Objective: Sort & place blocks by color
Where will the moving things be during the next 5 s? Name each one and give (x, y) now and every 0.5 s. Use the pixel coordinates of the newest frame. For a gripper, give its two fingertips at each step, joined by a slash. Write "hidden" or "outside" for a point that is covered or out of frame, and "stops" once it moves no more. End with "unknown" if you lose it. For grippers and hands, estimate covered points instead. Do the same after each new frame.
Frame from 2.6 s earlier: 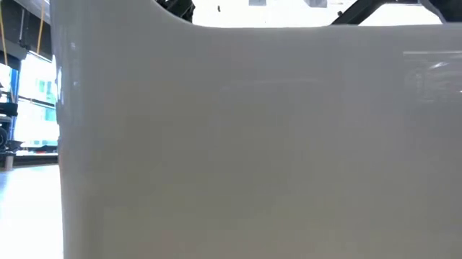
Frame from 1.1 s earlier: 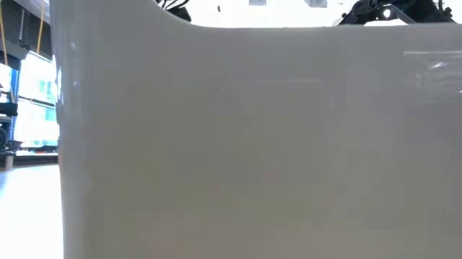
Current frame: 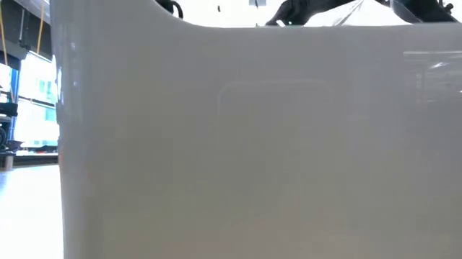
left gripper: outside outside outside outside outside (38, 63)/(14, 39) (18, 75)/(3, 57) outside outside outside outside

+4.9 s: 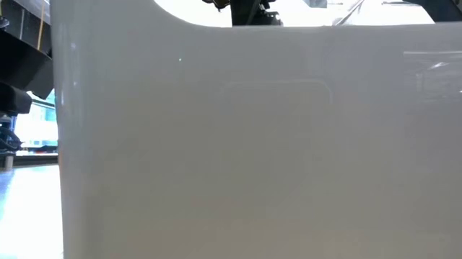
red block: hidden hidden hidden (16, 75) (26, 60) (111, 21) (191, 7) hidden hidden hidden hidden
left gripper: outside outside outside (32, 68)/(1, 78) (46, 51)/(11, 60) (130, 23)/(96, 22) (202, 14)/(174, 11) outside outside outside outside
right gripper: outside outside (250, 33)/(265, 45) (251, 26)/(267, 38) (252, 11)/(267, 26) (254, 2)/(268, 14) (255, 0)/(268, 9) (256, 0)/(269, 7) (257, 2)/(270, 8) (260, 13)/(269, 20) (262, 24)/(267, 32)

